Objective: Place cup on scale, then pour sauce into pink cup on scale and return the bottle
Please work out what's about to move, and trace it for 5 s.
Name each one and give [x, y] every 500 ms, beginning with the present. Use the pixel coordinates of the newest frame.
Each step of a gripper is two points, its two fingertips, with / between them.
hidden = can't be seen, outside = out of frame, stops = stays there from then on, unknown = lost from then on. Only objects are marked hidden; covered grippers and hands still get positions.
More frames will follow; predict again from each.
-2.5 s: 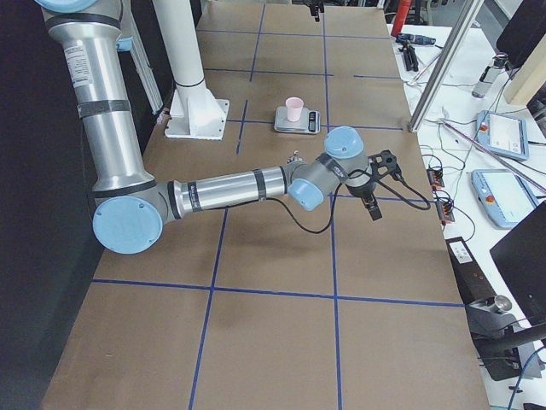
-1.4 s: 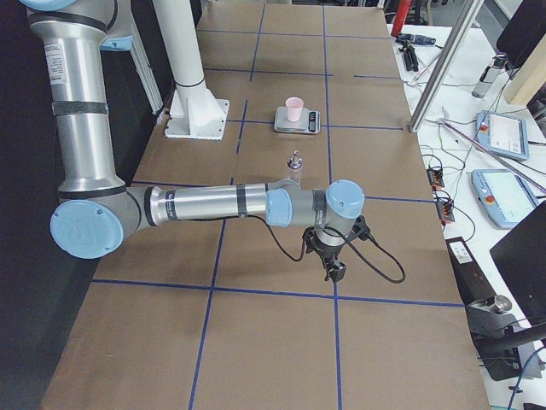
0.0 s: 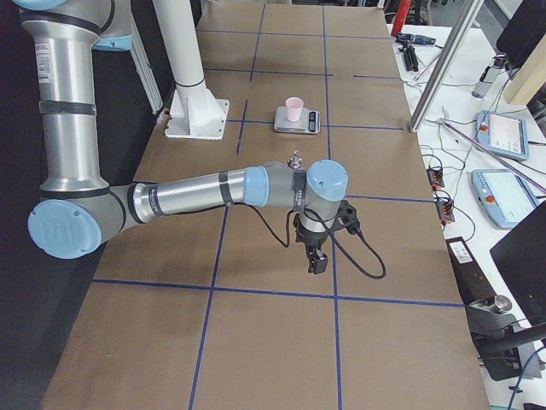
robot's right gripper: [300, 242]/[312, 270] [296, 250]/[308, 277] [296, 251]/[308, 278] [297, 251]/[310, 278] [298, 248]/[311, 275] [297, 246]/[311, 273] [295, 248]/[308, 274] [291, 252]/[303, 279] [284, 257]/[296, 284] [283, 260]/[293, 288] [282, 260]/[292, 289]

